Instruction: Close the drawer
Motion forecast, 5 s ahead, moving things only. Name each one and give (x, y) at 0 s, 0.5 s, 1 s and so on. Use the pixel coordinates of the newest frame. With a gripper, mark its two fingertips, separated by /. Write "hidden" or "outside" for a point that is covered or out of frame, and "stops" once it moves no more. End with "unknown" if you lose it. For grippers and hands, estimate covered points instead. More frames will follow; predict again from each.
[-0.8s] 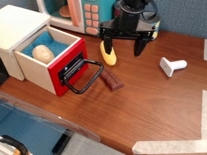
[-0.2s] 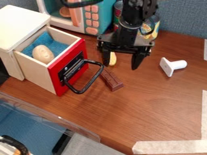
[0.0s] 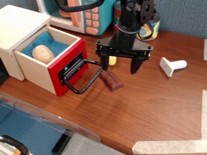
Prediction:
wooden drawer with red front: (53, 60) (53, 60) (53, 60) (54, 59) (53, 59) (52, 59) (49, 57) (44, 55) (39, 52) (32, 49) (24, 46)
brown chocolate bar: (111, 79) (111, 79) (111, 79) (111, 79) (111, 79) (111, 79) (108, 77) (106, 75) (103, 72) (93, 69) (83, 65)
beige potato: (43, 55) (43, 55) (43, 55) (43, 54) (42, 54) (42, 54) (38, 52) (33, 50) (28, 48) hidden hidden
blue cloth: (45, 49) (45, 49) (45, 49) (46, 47) (45, 47) (44, 48) (40, 46) (35, 44) (30, 41) hidden hidden
black robot gripper: (105, 71)/(133, 74) (102, 79)/(129, 84) (93, 83)/(119, 88) (92, 83)/(117, 87) (98, 81)/(124, 86) (104, 81)/(130, 86) (99, 79)/(124, 84) (92, 77)/(116, 80) (86, 75)/(108, 77) (77, 71)/(98, 72) (68, 67)/(88, 67)

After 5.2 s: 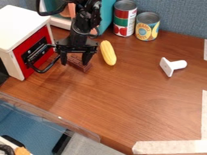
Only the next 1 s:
brown chocolate bar: (79, 63) (81, 66) (82, 69)
black robot gripper: (64, 65)/(84, 65) (72, 66)/(95, 66) (80, 66)/(105, 67)

